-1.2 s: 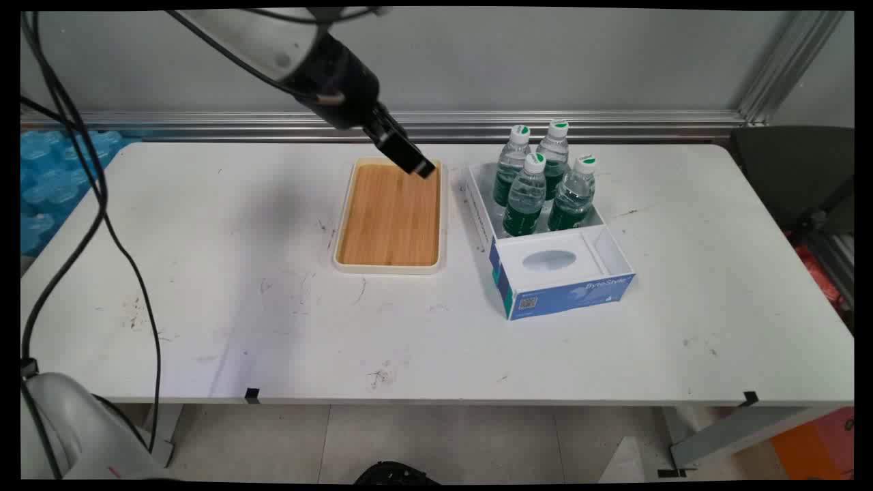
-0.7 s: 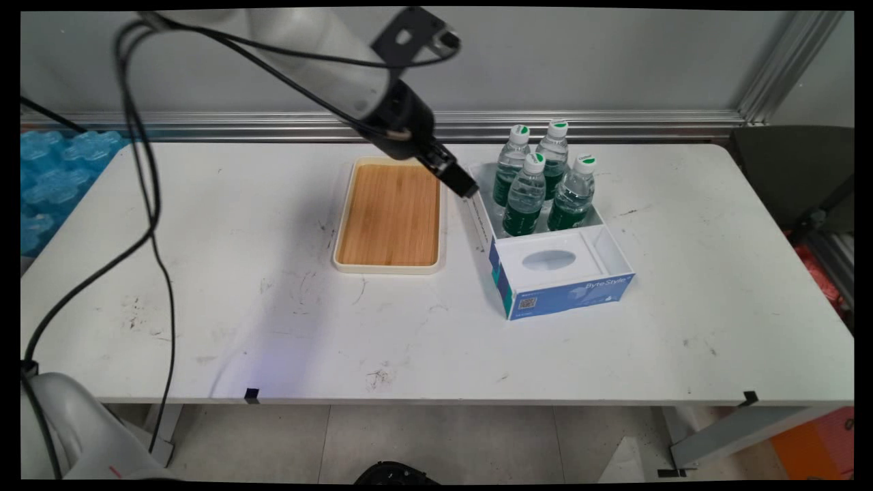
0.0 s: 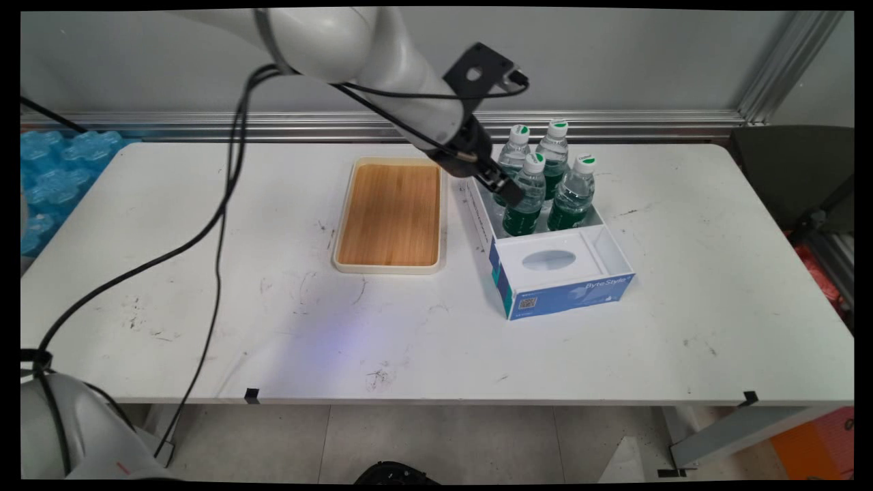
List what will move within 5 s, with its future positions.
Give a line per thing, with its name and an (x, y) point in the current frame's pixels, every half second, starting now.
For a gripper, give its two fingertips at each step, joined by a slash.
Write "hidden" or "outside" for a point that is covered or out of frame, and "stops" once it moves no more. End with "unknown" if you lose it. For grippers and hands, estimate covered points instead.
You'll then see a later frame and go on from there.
water bottle with green label: (525, 199) (525, 199) (527, 199) (529, 199) (527, 173) (504, 136) (466, 112) (420, 124) (400, 153) (401, 185) (408, 203)
robot gripper: (517, 200)/(518, 179) (537, 209)/(533, 179) (545, 210)/(541, 181) (544, 205)/(541, 185) (546, 178)/(542, 158) (520, 143)/(518, 123) (478, 121)/(480, 103) (427, 134)/(432, 115) (404, 164)/(412, 143) (405, 195)/(414, 172) (411, 214)/(419, 190)

